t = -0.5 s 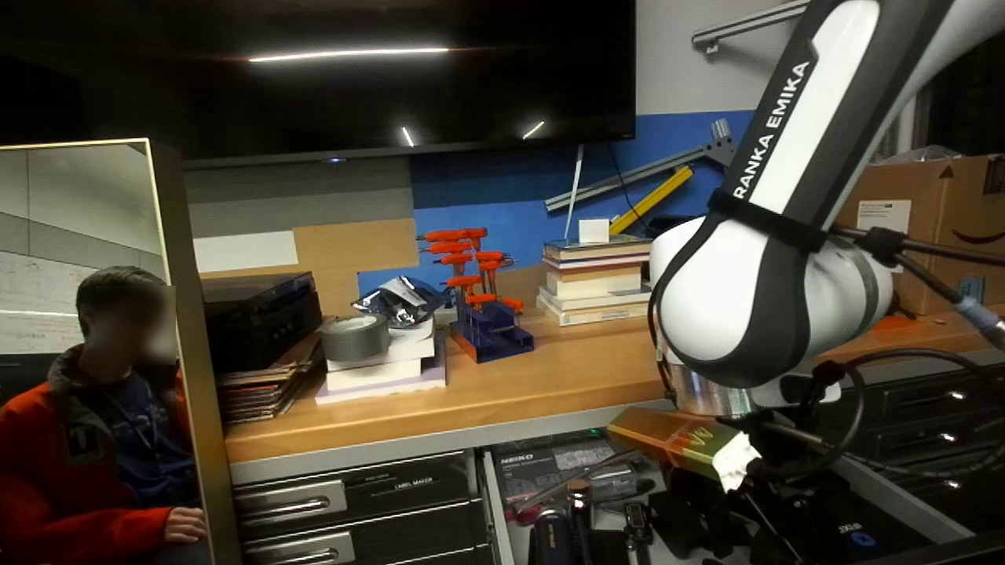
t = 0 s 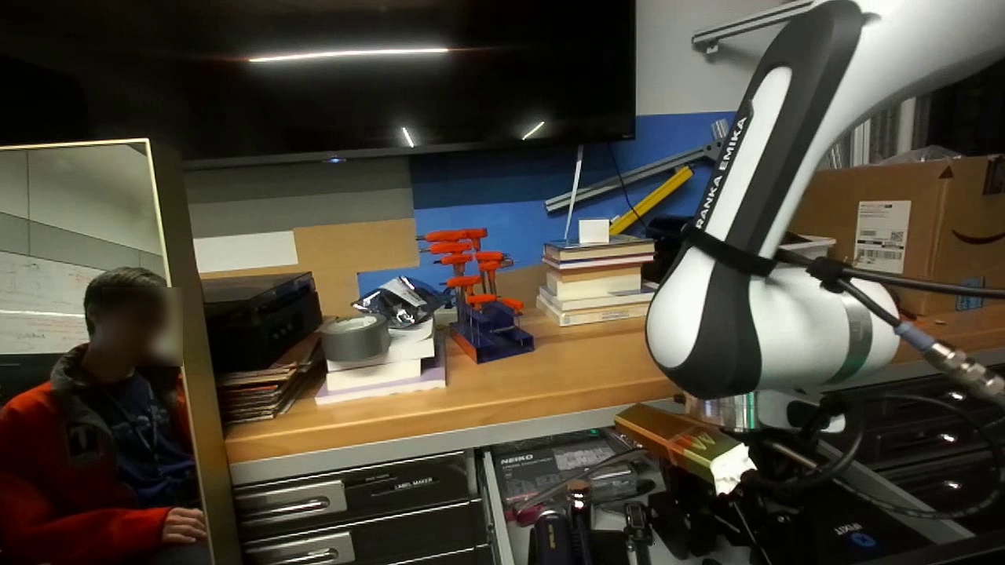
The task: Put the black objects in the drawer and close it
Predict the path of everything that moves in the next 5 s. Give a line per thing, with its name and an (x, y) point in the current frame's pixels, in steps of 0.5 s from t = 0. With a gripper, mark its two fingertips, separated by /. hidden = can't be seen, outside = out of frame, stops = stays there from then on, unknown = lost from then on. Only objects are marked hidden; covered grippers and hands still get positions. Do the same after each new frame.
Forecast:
black tool drawer: (710, 510) (706, 506) (702, 502) (686, 492) (679, 487) stops
gripper: outside/(702, 555) outside/(690, 553) outside/(658, 519) (659, 526)/(610, 473) (650, 503)/(600, 452) (690, 489)/(630, 441) (835, 537)/(747, 479) (851, 556)/(749, 511) (842, 557)/(743, 532) outside outside

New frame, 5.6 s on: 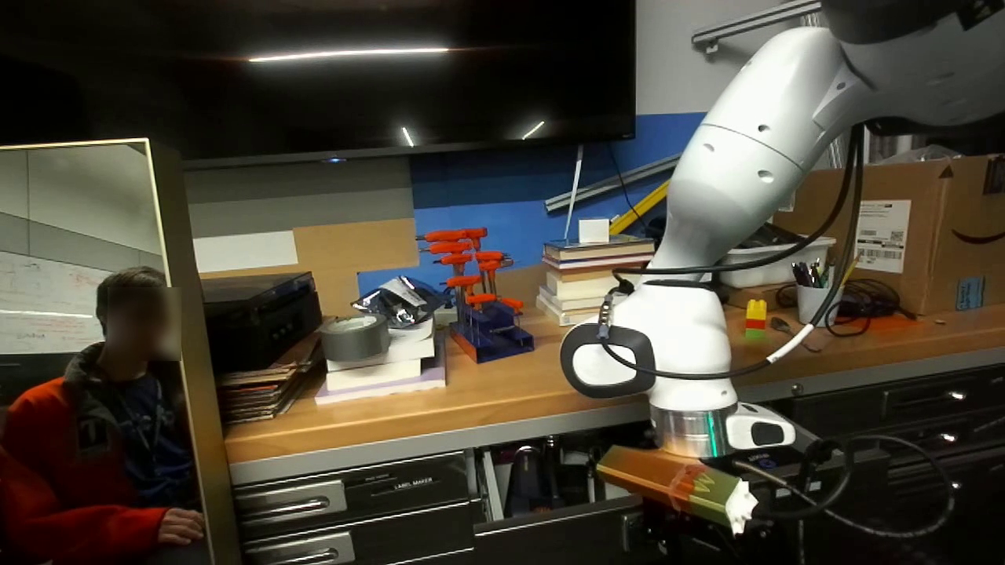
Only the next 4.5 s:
black tool drawer: (674, 483) (655, 469) (641, 457) (636, 453) stops
gripper: outside outside/(642, 551) (662, 542)/(606, 503) (627, 524)/(577, 488) (614, 525)/(566, 489) (632, 524)/(577, 494) (726, 517)/(653, 506) (841, 458)/(769, 462) (895, 426)/(850, 448) (881, 380)/(844, 408)

